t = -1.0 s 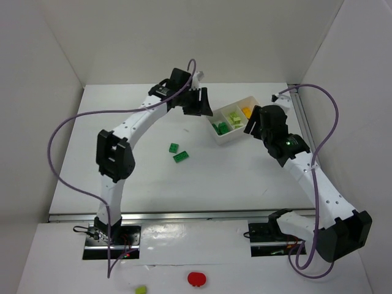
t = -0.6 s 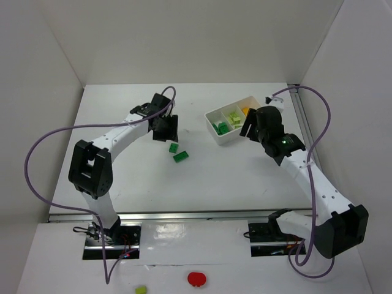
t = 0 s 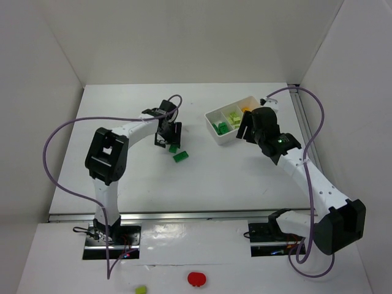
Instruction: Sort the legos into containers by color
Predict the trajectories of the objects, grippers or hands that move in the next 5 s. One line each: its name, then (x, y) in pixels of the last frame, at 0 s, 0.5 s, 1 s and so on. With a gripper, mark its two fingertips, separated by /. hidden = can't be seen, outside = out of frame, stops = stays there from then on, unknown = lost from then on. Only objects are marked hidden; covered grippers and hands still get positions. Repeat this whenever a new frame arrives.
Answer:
small square green lego brick: (173, 148) (179, 142) (197, 132) (217, 125) (221, 127) stops
long green lego brick: (181, 157) (181, 157) (181, 157) (181, 157) (181, 157) (180, 157) (179, 157) (178, 156) (175, 157) (175, 157) (184, 148)
robot's left gripper: (165, 147)/(178, 147) (171, 145)/(175, 145) (207, 120)/(212, 120) (215, 121)/(222, 121) (199, 122)/(212, 126) (174, 152)/(188, 158) (173, 154)/(187, 160) (169, 150)/(181, 153) (171, 151)/(180, 153) (171, 155)/(180, 156) (179, 150)/(182, 150)

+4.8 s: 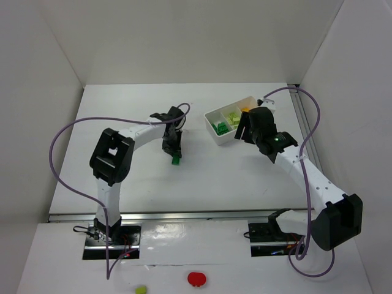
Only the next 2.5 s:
long green lego brick: (176, 159) (194, 132) (207, 125) (215, 126) stops
robot's left gripper: (176, 156)/(177, 156) (193, 128)/(195, 128) (206, 125)/(209, 125) (216, 118)/(219, 118) (214, 121)/(226, 121) (198, 101)/(211, 103)
robot's right gripper: (238, 132)/(253, 135) (238, 132)/(253, 136) (241, 131)/(256, 135) (241, 131)/(257, 135) (242, 131)/(258, 135) (247, 127)/(267, 135)

